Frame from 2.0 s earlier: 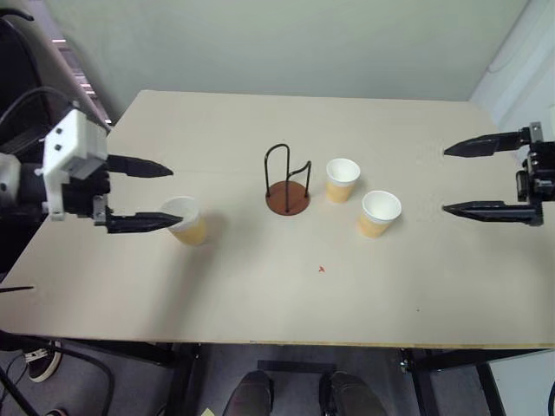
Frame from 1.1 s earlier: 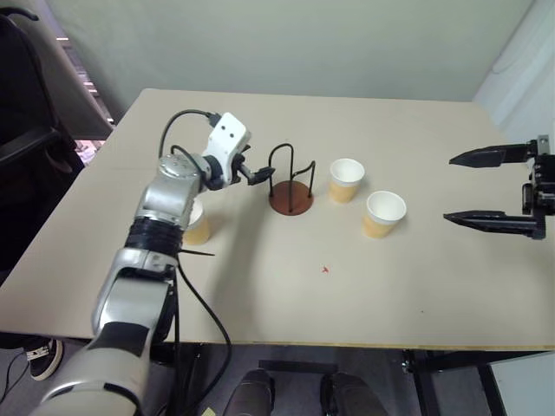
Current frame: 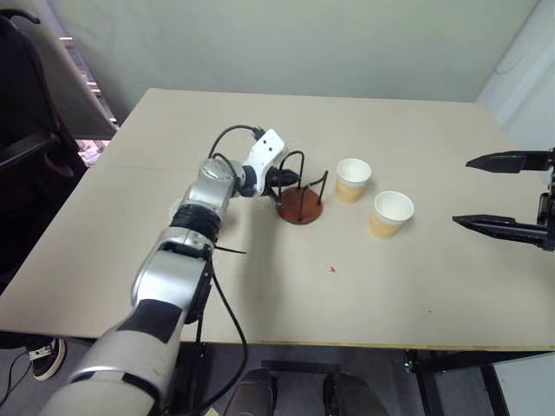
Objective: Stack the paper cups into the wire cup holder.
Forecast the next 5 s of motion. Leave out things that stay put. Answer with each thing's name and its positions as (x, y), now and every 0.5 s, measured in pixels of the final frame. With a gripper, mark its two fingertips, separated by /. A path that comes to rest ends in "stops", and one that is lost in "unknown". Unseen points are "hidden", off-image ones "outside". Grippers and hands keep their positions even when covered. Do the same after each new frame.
wire cup holder with wooden base: (301, 192) (318, 231) (335, 269) (336, 265) (330, 264) (330, 264) (330, 264) (324, 265) (322, 263) stops
tan and white paper cup: (391, 214) (392, 214) (394, 214) (394, 214) (385, 211) (387, 212) (398, 191) (370, 203) (348, 229) (325, 255) (327, 255)
tan and white paper cup: (353, 179) (354, 180) (356, 180) (356, 180) (348, 179) (348, 179) (348, 179) (343, 179) (339, 179) (336, 178) (341, 173)
tan and white paper cup: (194, 218) (196, 218) (199, 218) (199, 218) (189, 222) (191, 222) (191, 222) (184, 224) stops
left gripper: (297, 175)/(300, 179) (320, 211)/(322, 215) (343, 247)/(344, 251) (338, 240)/(335, 273) (304, 223)/(307, 257) (281, 189)/(288, 230) (280, 191)/(286, 230) (279, 193)/(283, 232) (272, 177)/(281, 214) (265, 160)/(280, 195) (273, 169)/(287, 202)
right gripper: (466, 165)/(452, 218) (465, 170)/(450, 224) (464, 176)/(448, 229) (460, 177)/(445, 228) (416, 190)/(403, 229) (384, 211)/(376, 241) (397, 192)/(388, 203) (376, 205)/(362, 220) (375, 170)/(362, 195) (374, 135)/(362, 170) (353, 158)/(344, 181)

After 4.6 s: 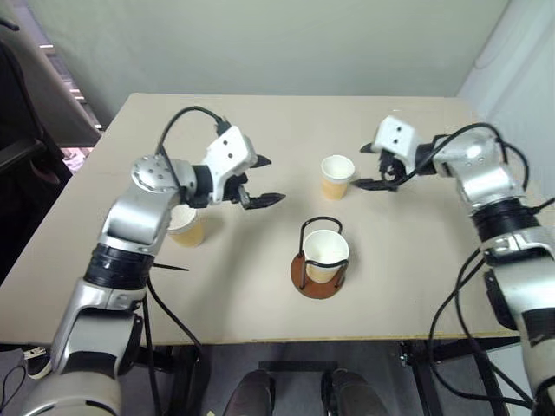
tan and white paper cup: (325, 255) (328, 255) (330, 256) (327, 258) (319, 251) (316, 255) stops
tan and white paper cup: (336, 178) (342, 172) (347, 166) (375, 162) (349, 208) (327, 236) (326, 237) (325, 237) (326, 237) (320, 244) (315, 250)
left gripper: (272, 162)/(286, 196) (273, 170)/(287, 204) (274, 179)/(287, 211) (260, 203)/(258, 247) (244, 227)/(237, 272) (231, 219)/(228, 262) (221, 211)/(221, 254) (223, 210)/(222, 253) (224, 210)/(223, 252) (222, 209)/(222, 250) (190, 205)/(193, 242)
right gripper: (359, 151)/(349, 183) (351, 160)/(343, 180) (343, 169)/(336, 178) (383, 163)/(366, 181) (360, 208)/(343, 229) (336, 204)/(344, 242) (340, 207)/(354, 260) (332, 226)/(351, 281) (323, 220)/(340, 275) (324, 214)/(340, 266) (365, 167)/(370, 218)

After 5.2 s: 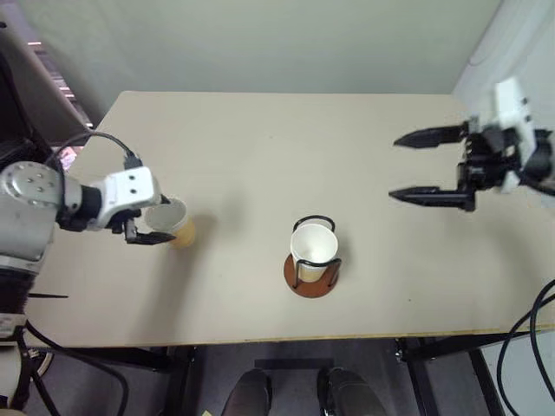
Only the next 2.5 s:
tan and white paper cup: (171, 222) (173, 219) (284, 135) (325, 201) (325, 230) (325, 248)
left gripper: (171, 203)/(176, 237) (179, 228)/(183, 234) (272, 141)/(285, 161) (311, 201)/(317, 224) (319, 220)/(301, 244) (332, 225)/(291, 259)
right gripper: (393, 144)/(388, 193) (393, 147)/(386, 198) (417, 139)/(413, 202) (459, 146)/(443, 211) (459, 152)/(441, 217) (454, 161)/(435, 225)

